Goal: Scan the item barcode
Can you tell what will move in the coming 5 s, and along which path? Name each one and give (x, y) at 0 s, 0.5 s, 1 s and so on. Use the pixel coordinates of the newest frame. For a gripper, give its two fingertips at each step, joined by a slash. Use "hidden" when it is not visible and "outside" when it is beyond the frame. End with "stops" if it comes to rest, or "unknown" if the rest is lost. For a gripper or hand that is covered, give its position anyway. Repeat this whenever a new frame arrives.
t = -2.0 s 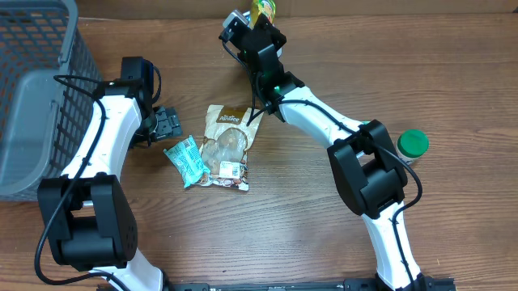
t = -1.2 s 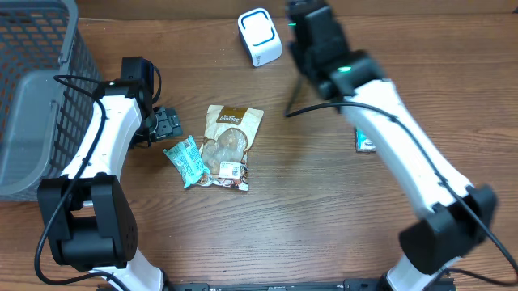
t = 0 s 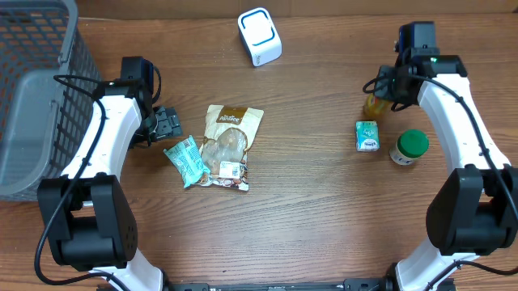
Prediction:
robot's right gripper: (383, 90)/(393, 93) (367, 95)/(405, 105) (350, 78)/(388, 88) (311, 95)/(347, 102) stops

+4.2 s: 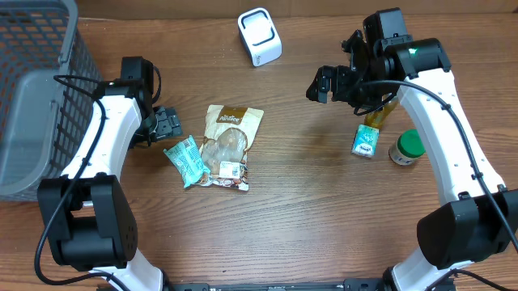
robot's right gripper: (311, 95)/(347, 102) (311, 95)/(347, 102) (311, 95)/(347, 102) (311, 95)/(347, 102) (311, 94)/(347, 101) (311, 94)/(347, 101) (311, 94)/(347, 101) (311, 94)/(347, 101) (311, 94)/(347, 101) (311, 94)/(347, 101) (292, 94)/(321, 100)

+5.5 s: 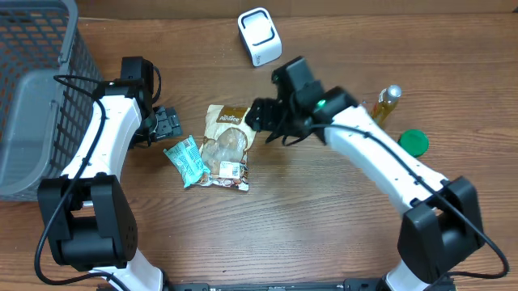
beige and brown snack pouch: (229, 147) (229, 147) (229, 147) (237, 147) (251, 146) (266, 146) (271, 145) stops
robot's right gripper: (249, 122)/(275, 127) (230, 130)/(260, 133) (229, 139)/(254, 141) (239, 143)/(242, 144) (292, 141)/(292, 141) (278, 174)/(307, 178) (282, 126)/(318, 117) (275, 143)/(306, 132) (285, 143)/(287, 143) stops

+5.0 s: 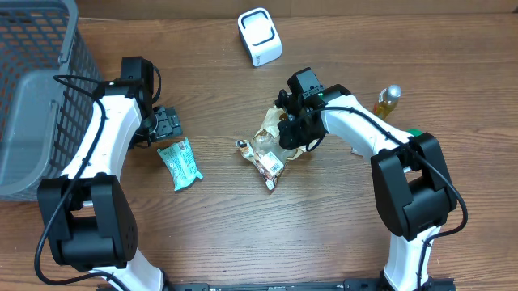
beige and brown snack pouch: (274, 146) (274, 143) (274, 140) (273, 138) (280, 149) (280, 150) (280, 150) (270, 151) (264, 152) (270, 145) (273, 138)
robot's right gripper: (285, 144)/(287, 143) (284, 143)/(285, 143) (283, 140)/(283, 140) (283, 140)/(283, 140) (283, 140)/(283, 140) (282, 140)/(292, 140) (291, 130)/(313, 129) (271, 149)/(301, 144) (275, 147)/(275, 147) (281, 140)/(281, 140) (284, 136)/(284, 136)

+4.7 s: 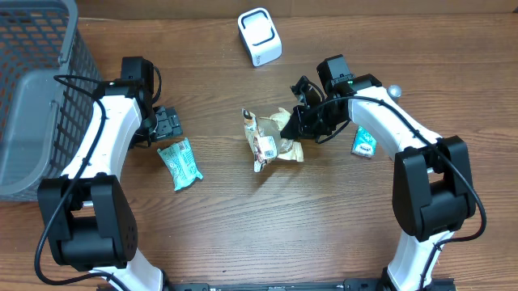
beige and brown snack pouch: (274, 138) (273, 138) (273, 138) (273, 138) (273, 138) (273, 98) (264, 38) (276, 11) (273, 9) (286, 50) (304, 101)
robot's right gripper: (284, 135)/(284, 135) (284, 136)/(284, 136) (284, 135)/(284, 135) (284, 134)/(284, 134) (284, 134)/(284, 134) (283, 112)/(283, 112) (296, 30)/(296, 30) outside (286, 10)/(286, 10) (294, 10)/(294, 10) (309, 98)/(309, 98)

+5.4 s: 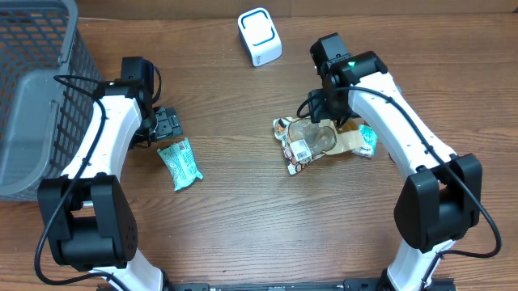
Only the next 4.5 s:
teal wrapped packet: (180, 164) (180, 164) (186, 164) (201, 162) (215, 161) (224, 160) stops
robot's right gripper: (315, 116)/(341, 113) (245, 136)/(267, 134) (192, 171)/(214, 161) (197, 172)/(204, 169) (230, 160)/(230, 160) (247, 153)/(272, 153) (225, 164)/(251, 172) (226, 163)/(247, 173) (236, 159)/(246, 166) (239, 167)/(239, 167)

